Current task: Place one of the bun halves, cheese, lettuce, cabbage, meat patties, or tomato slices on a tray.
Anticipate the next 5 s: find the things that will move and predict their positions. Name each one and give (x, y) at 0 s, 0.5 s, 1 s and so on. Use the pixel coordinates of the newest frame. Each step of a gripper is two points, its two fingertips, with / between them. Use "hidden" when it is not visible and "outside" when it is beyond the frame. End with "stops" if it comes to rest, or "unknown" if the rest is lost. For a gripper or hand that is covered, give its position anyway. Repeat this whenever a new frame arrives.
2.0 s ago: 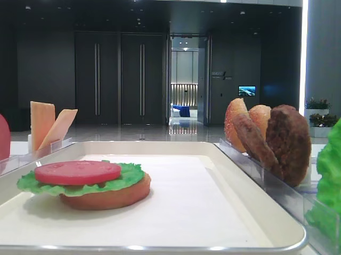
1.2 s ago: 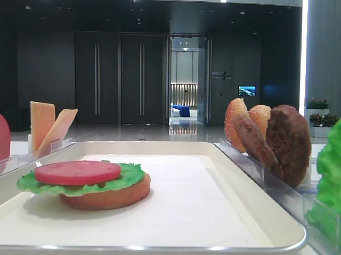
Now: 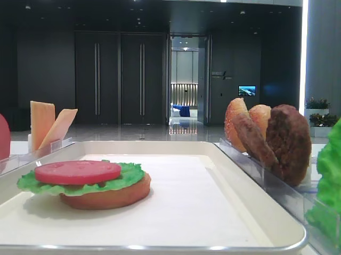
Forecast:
brown meat patty: (258, 148) (258, 148) (258, 148) (258, 148) (258, 148) (263, 146) (257, 123) (165, 85) (73, 46) (65, 84) (50, 123)
robot's right gripper: outside (287, 19)/(319, 24) (183, 43)/(216, 48) (201, 92)/(233, 91) (206, 110)/(239, 108) (225, 123)/(239, 121) (227, 98)/(238, 97) (166, 56)/(178, 59) outside/(66, 4) (50, 34)/(61, 45) (32, 69)/(45, 79)

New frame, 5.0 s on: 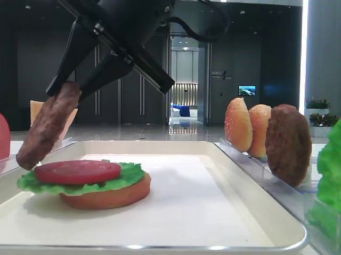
brown meat patty: (48, 126) (57, 129) (59, 152) (61, 168) stops
robot's right gripper: (33, 71)/(45, 80) (42, 76)/(54, 85) (50, 81)/(63, 90) (76, 58)/(115, 89) (167, 29)/(205, 41) (289, 41)/(323, 44) outside outside stops

